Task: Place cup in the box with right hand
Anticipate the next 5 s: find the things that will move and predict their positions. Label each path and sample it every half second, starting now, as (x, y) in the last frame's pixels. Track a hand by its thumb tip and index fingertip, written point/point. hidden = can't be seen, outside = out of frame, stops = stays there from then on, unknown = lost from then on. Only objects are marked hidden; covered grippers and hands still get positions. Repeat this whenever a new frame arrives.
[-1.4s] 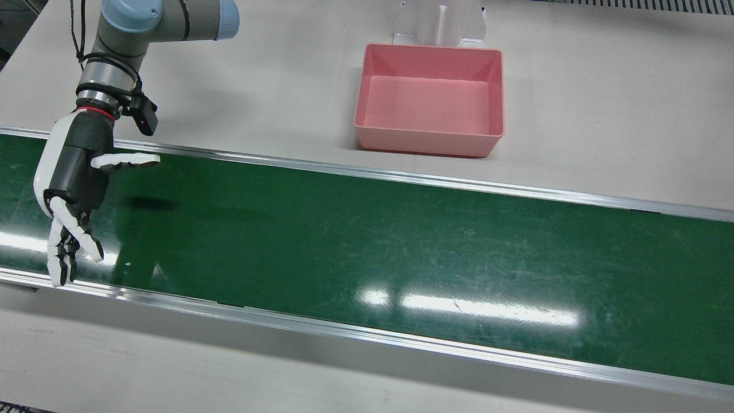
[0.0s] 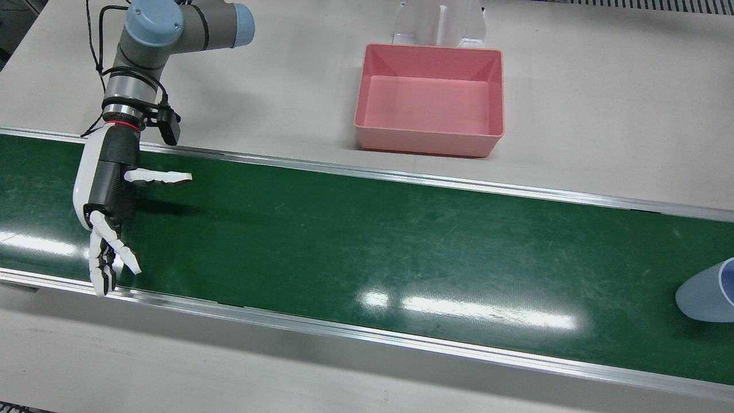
blue plastic cup: (726, 289) (672, 282) (601, 271) (530, 261) (460, 251) (387, 241) (312, 231) (237, 222) (210, 198) (183, 174) (156, 150)
five-fingered robot hand: (190, 177)/(139, 272) (186, 186)/(134, 273) (184, 186)/(132, 273) (183, 186)/(131, 273) (187, 186)/(140, 270) (196, 182)/(151, 268) (206, 178)/(162, 266) (216, 173)/(173, 264) (210, 165)/(171, 236) (204, 156)/(169, 207) (198, 147)/(168, 178)

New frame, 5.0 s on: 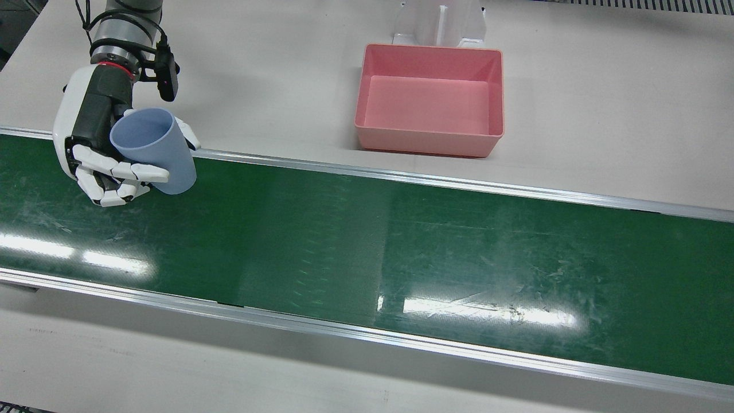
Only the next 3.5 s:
blue plastic cup: (155, 149) (223, 97) (310, 75) (402, 59) (430, 72) (453, 84) stops
five-fingered robot hand: (197, 147)/(167, 177) (259, 94)/(244, 117) (328, 65)/(335, 93) (399, 41)/(430, 76) (387, 20)/(422, 70) (361, 2)/(398, 69) (239, 10)/(246, 107) (172, 14)/(164, 128)

